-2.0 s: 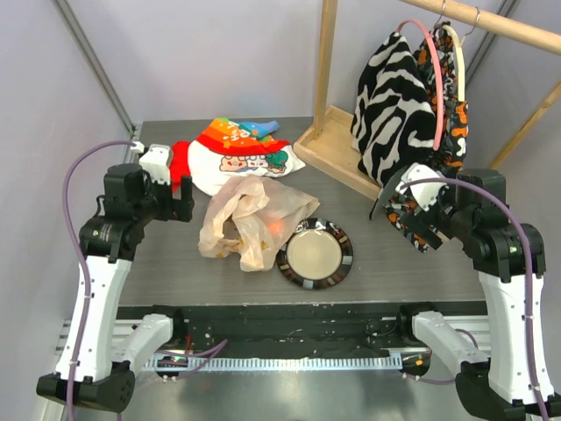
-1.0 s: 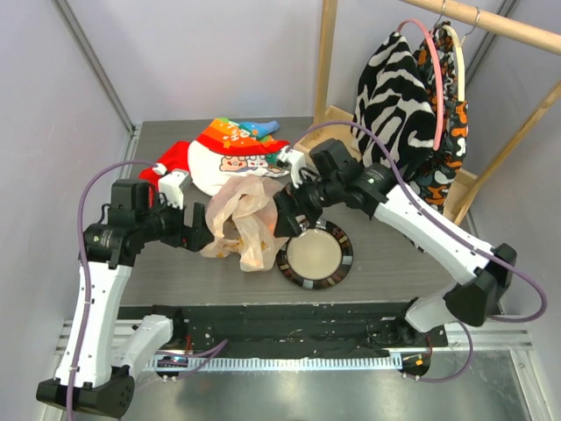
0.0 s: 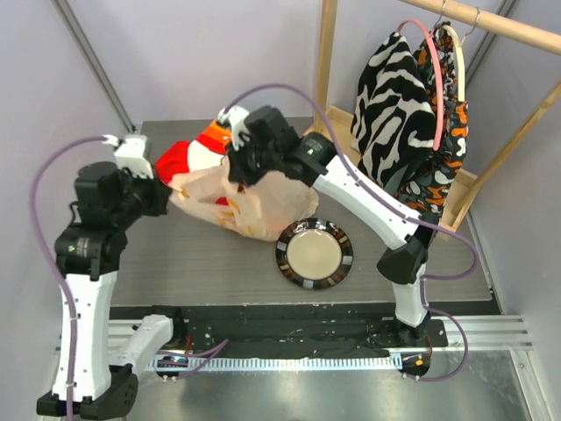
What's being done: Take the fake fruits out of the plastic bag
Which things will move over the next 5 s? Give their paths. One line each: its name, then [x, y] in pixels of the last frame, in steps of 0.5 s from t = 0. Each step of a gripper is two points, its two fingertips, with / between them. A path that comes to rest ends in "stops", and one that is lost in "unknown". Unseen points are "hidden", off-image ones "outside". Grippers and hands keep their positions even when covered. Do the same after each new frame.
translucent plastic bag with banana print: [248, 201] [236, 192] [229, 185] [227, 184] [194, 180] [177, 185] [191, 205] [199, 217] [196, 221] [197, 219] [203, 215]
bunch of fake red lychees: [241, 189] hidden hidden hidden hidden [141, 201] [157, 220] [170, 232] [171, 232] [174, 228] [174, 228]
robot's left gripper: [170, 188]/[171, 188] [109, 127]/[110, 127] [131, 191]/[170, 192] [167, 205]/[168, 205] [114, 129]/[115, 129] [129, 242]/[130, 242] [151, 242]/[152, 242] [139, 217]/[140, 217] [142, 224]/[142, 224] [143, 225]/[144, 224] [148, 219]/[149, 219]
robot's right gripper: [232, 177]/[232, 177] [217, 115]/[217, 115] [216, 124]/[216, 124] [231, 115]/[231, 115] [209, 95]/[209, 95] [243, 148]/[244, 147] [229, 168]/[240, 136] [210, 201]/[211, 196] [201, 220]/[201, 218] [215, 187]/[224, 164] [250, 199]/[249, 164]

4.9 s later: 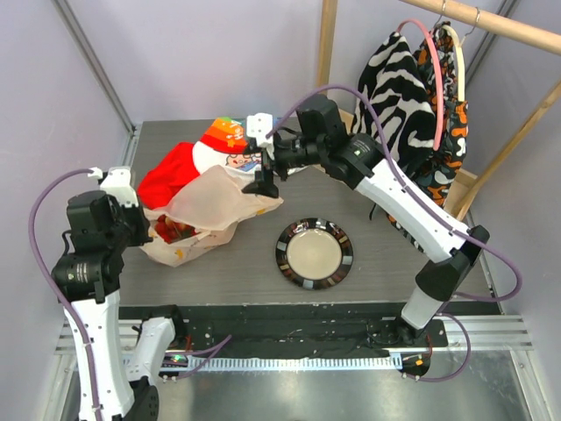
translucent plastic bag with banana print: [203, 215] [201, 216] [193, 188] [217, 191] [234, 192] [230, 192] [225, 193] [223, 192] [225, 192] [230, 202] [228, 196]
fake yellow lemon: hidden hidden [231, 199] hidden hidden hidden hidden hidden hidden hidden [252, 199]
bunch of fake red lychees: [174, 228] [174, 228] hidden hidden [204, 211] [208, 206] [210, 201] [208, 199] [213, 192] hidden [217, 201]
robot's left gripper: [147, 220]/[148, 220] [149, 218]/[150, 218] [150, 158]/[151, 158] [162, 177]/[163, 177] [182, 212]/[183, 212] [185, 194]/[186, 194] [184, 191]/[185, 191] [183, 191]/[184, 191] [182, 205]/[183, 205] [186, 214]/[186, 214] [188, 212]/[189, 212]
robot's right gripper: [243, 188]/[244, 153] [257, 214]/[258, 187] [242, 127]/[242, 126] [277, 118]/[277, 118] [283, 155]/[296, 146] [253, 185]/[256, 173] [226, 209]/[227, 204] [216, 196]/[218, 192] [230, 179]/[241, 165] [253, 234]/[261, 216] [235, 208]/[249, 190]

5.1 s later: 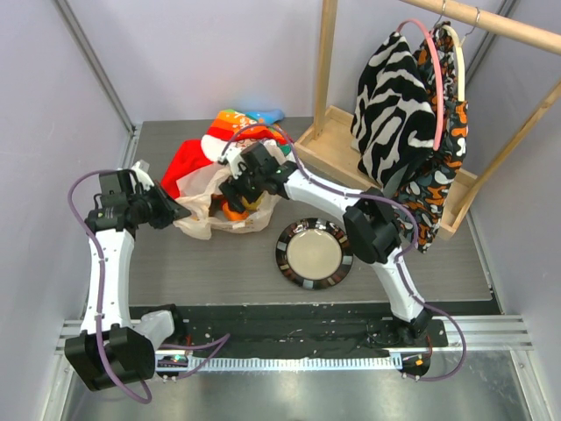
translucent plastic bag with banana print: [228, 195] [229, 195] [230, 193] [238, 187] [240, 185] [240, 187] [239, 188] [234, 188] stops
fake orange: [235, 209] [239, 211] [246, 198] [292, 217] hidden hidden [316, 234] stops
robot's left gripper: [188, 212]/[189, 212] [188, 211]/[189, 211] [187, 208]/[187, 208] [182, 191]/[183, 191] [181, 190]/[181, 190] [181, 196]/[182, 196] [182, 198]/[183, 197] [183, 197]/[184, 197] [186, 203]/[187, 203] [186, 208]/[187, 207] [185, 208]/[186, 208]
robot's right gripper: [230, 210]/[245, 192] [230, 217]/[242, 204] [238, 206]/[248, 189] [290, 216]/[295, 190] [314, 251]/[313, 228] [305, 234]/[307, 213] [300, 237]/[303, 209] [273, 199]/[278, 169] [241, 210]/[247, 192] [244, 196]/[260, 178] [247, 200]/[258, 188]

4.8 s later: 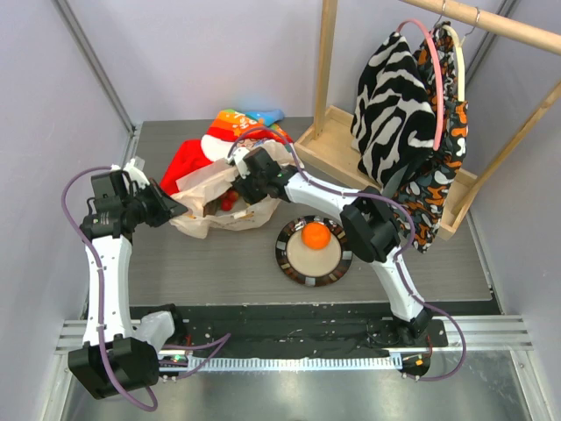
translucent plastic bag with banana print: [233, 190] [234, 191] [237, 188] [241, 185] [240, 189] [239, 194] [232, 200] [222, 203] [217, 205] [218, 203] [221, 201]
fake yellow lemon: hidden [245, 180] [294, 213] [344, 246] [338, 252] [326, 255] [331, 252] [331, 254] hidden hidden [332, 256]
robot's left gripper: [185, 208]/[186, 208] [185, 206]/[186, 205] [183, 198]/[184, 197] [182, 195]/[183, 195] [180, 196]/[181, 196] [178, 215]/[179, 214] [183, 225]/[184, 225] [182, 231]/[183, 230] [184, 234]/[185, 234] [183, 227]/[183, 226] [182, 208]/[183, 207]
robot's right gripper: [249, 198]/[260, 186] [237, 180]/[248, 164] [291, 189]/[302, 171] [337, 245]/[347, 229] [331, 251]/[342, 233] [300, 189]/[311, 165] [241, 219]/[245, 207] [211, 210]/[223, 200] [204, 211]/[214, 206] [223, 208]/[223, 208] [217, 196]/[220, 191]

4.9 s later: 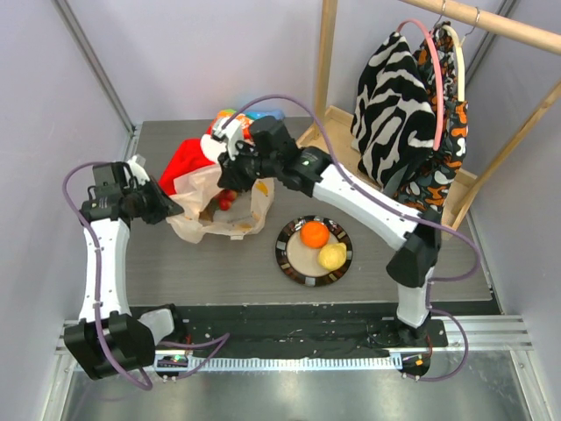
translucent plastic bag with banana print: [222, 201] [219, 204] [217, 208] [216, 212] [223, 210] [223, 196] [220, 190] [220, 191] [221, 194] [226, 197] [231, 201]
fake orange: [315, 234] [315, 234] [315, 234] [315, 234] [315, 234] [315, 234] hidden hidden hidden [327, 231] [327, 231]
bunch of fake red lychees: [223, 198] hidden hidden hidden [228, 203] [265, 222] [291, 253] [293, 254] [293, 250] [297, 248] [299, 247]
robot's left gripper: [181, 209]/[182, 209] [182, 244]/[183, 244] [187, 251]/[188, 251] [187, 247]/[188, 246] [180, 221]/[181, 221] [170, 194]/[170, 194] [164, 191]/[164, 190] [163, 199]/[164, 199] [165, 201]/[165, 201] [167, 205]/[167, 204] [195, 239]/[196, 239]
robot's right gripper: [220, 185]/[222, 181] [217, 231]/[230, 221] [200, 220]/[214, 211] [213, 213]/[213, 213] [231, 193]/[231, 193] [276, 203]/[276, 203] [312, 242]/[312, 242] [308, 235]/[307, 235] [313, 243]/[309, 231] [318, 222]/[312, 195] [238, 209]/[237, 197]

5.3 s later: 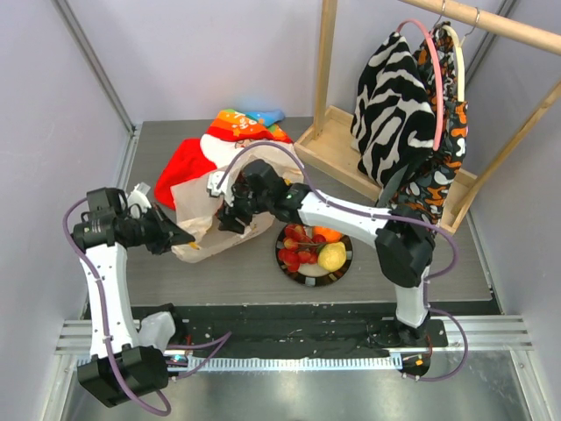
fake red apple: hidden [226, 213] [226, 212] [249, 189] hidden hidden hidden hidden hidden hidden [319, 275]
robot's left gripper: [193, 238]/[194, 238] [193, 241]/[194, 241] [191, 238]/[191, 237] [186, 227]/[187, 227] [184, 224]/[184, 224] [184, 228]/[184, 227] [184, 229]/[185, 229] [185, 229]/[186, 229] [186, 227]/[187, 227] [188, 228]/[188, 228] [190, 234]/[190, 234]
robot's right gripper: [220, 227]/[223, 208] [209, 216]/[219, 196] [223, 216]/[229, 201] [234, 199]/[240, 176] [303, 285]/[302, 264] [308, 288]/[303, 266] [314, 288]/[307, 267] [311, 286]/[301, 263] [317, 288]/[304, 261] [301, 268]/[290, 235] [282, 262]/[276, 234]

